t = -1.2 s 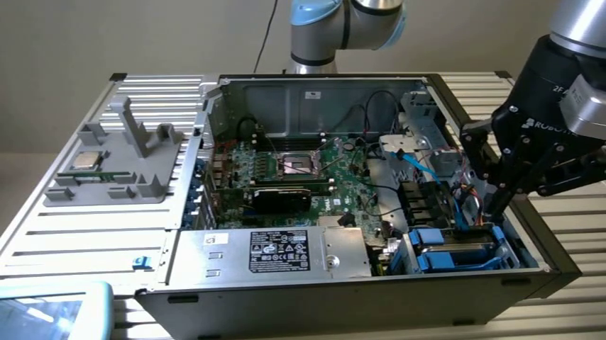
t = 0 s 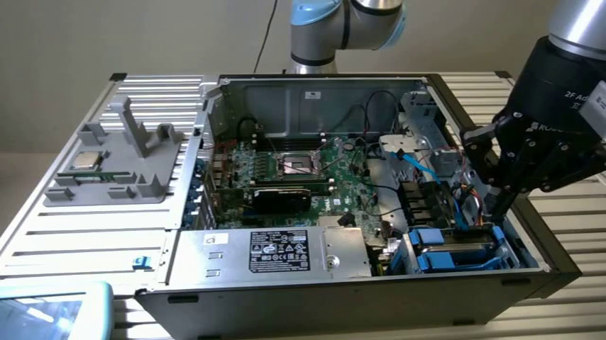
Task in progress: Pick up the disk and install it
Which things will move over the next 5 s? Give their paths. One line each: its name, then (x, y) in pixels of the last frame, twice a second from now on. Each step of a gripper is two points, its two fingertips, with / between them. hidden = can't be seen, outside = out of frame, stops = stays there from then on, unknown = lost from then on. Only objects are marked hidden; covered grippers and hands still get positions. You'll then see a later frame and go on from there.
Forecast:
gripper: (494, 207)/(495, 207) (495, 206)/(495, 206) (495, 206)/(496, 206) (492, 206)/(492, 206) (490, 206)/(490, 206) (489, 206)/(489, 206) (482, 207)/(482, 207) (477, 210)/(477, 210) (474, 210)/(475, 210) (471, 214)/(472, 214) (472, 220)/(472, 220)

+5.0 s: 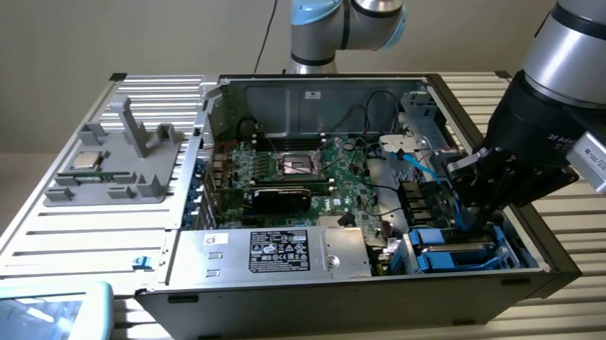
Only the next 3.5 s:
gripper: (472, 220)/(472, 220) (468, 220)/(469, 220) (467, 221)/(467, 221) (465, 223)/(465, 223) (468, 218)/(469, 218) (475, 212)/(476, 212) (473, 204)/(473, 204) (469, 192)/(469, 192)

